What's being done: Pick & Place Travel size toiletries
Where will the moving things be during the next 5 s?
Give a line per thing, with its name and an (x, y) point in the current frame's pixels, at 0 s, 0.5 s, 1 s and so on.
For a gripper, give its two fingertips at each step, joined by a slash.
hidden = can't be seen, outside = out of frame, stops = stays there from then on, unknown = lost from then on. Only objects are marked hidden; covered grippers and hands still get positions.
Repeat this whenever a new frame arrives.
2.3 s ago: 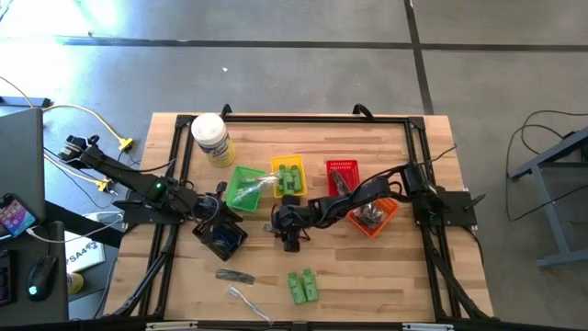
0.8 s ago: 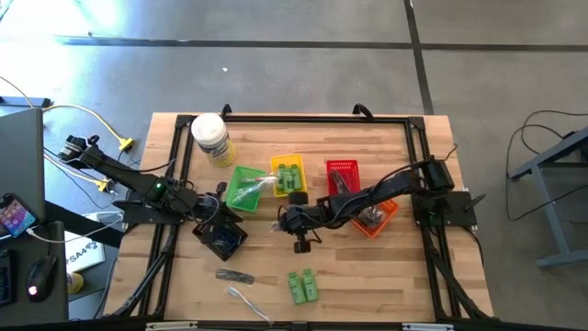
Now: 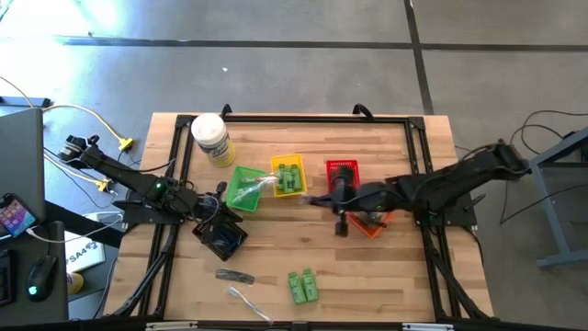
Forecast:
small silver nail clipper: (306, 200) (316, 188) (327, 177) (337, 166) (339, 166) (348, 168) (359, 176) (361, 177) (348, 171) (337, 165) hidden
robot's right gripper: (314, 203)/(314, 203) (334, 198)/(334, 198) (341, 171)/(341, 171) (342, 171)/(342, 171) (341, 173)/(341, 173) (354, 172)/(354, 172) (364, 180)/(364, 180) (365, 179)/(365, 179) (349, 173)/(349, 173) (341, 170)/(341, 170) (338, 176)/(338, 176)

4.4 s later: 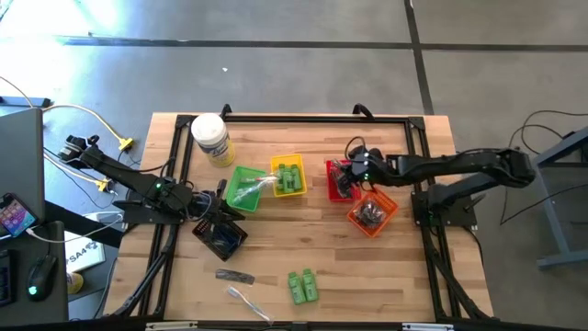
robot's right gripper: (341, 168)/(341, 168) (338, 176)/(338, 176) (337, 178)/(339, 176) (334, 177)/(339, 171) (364, 182)/(364, 178) (372, 198)/(372, 198) (372, 205)/(372, 204) (378, 203)/(378, 202) (374, 206)/(374, 206) stops

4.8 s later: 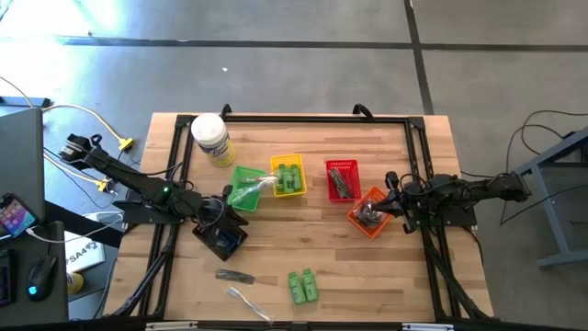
small green bottle: (297, 288) (297, 288) (297, 288) (297, 288) (297, 288) (297, 288) (297, 288) (297, 288) (298, 288) (290, 280) (275, 264)
small green bottle: (310, 285) (310, 285) (310, 285) (310, 285) (310, 285) (310, 285) (310, 285) (316, 284) (327, 282) stops
robot's left gripper: (249, 224)/(249, 224) (249, 224)/(249, 224) (249, 256)/(249, 256) (251, 261)/(251, 261) (264, 256)/(264, 256) (288, 265)/(284, 271) (304, 282)/(288, 293) (305, 288)/(289, 298) (304, 286)/(289, 295) (300, 285)/(293, 290) (281, 259)/(275, 265)

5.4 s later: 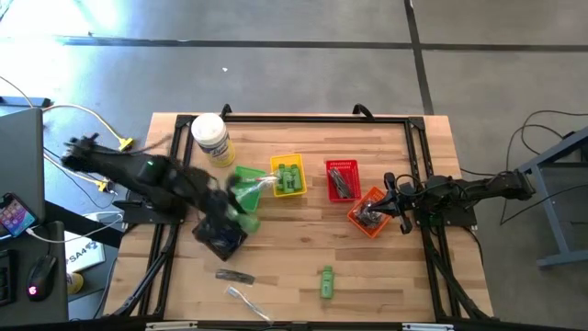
small green bottle: (245, 222) (234, 197) (237, 199) (237, 196) (235, 184) (245, 178) (264, 175) (283, 172) (289, 173) (291, 174) hidden
robot's left gripper: (249, 219)/(244, 227) (235, 194)/(233, 202) (239, 198)/(238, 205) (239, 198)/(238, 205) (239, 188)/(239, 195) (241, 171)/(241, 179) (254, 151)/(256, 159) (277, 148)/(275, 154) (296, 162)/(291, 166) (295, 163)/(290, 166) (296, 168)/(291, 170)

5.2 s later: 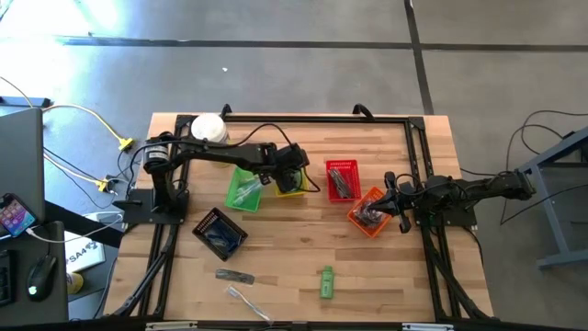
robot's left gripper: (295, 167)/(289, 170) (299, 164)/(288, 171) (303, 159)/(290, 168) (266, 182)/(262, 194) (248, 199)/(248, 199) (254, 209)/(254, 209) (248, 238)/(248, 238) (250, 270)/(247, 276) (254, 291)/(247, 304) (249, 296)/(243, 309) (247, 297)/(245, 301)

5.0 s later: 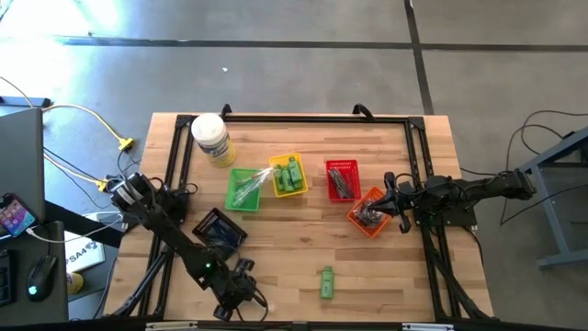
wrapped white toothbrush: (247, 300) (250, 296) (262, 240) (257, 207) (232, 195) (229, 193) (227, 192) (224, 188) (222, 180) (232, 179) (246, 177)
robot's left gripper: (247, 297)/(245, 301) (248, 296)/(248, 297) (265, 231)/(265, 231) (256, 204)/(256, 205) (229, 192)/(229, 192) (223, 190)/(223, 190) (226, 191)/(226, 191) (225, 189)/(226, 190) (219, 177)/(219, 177) (231, 179)/(232, 180) (246, 178)/(246, 179)

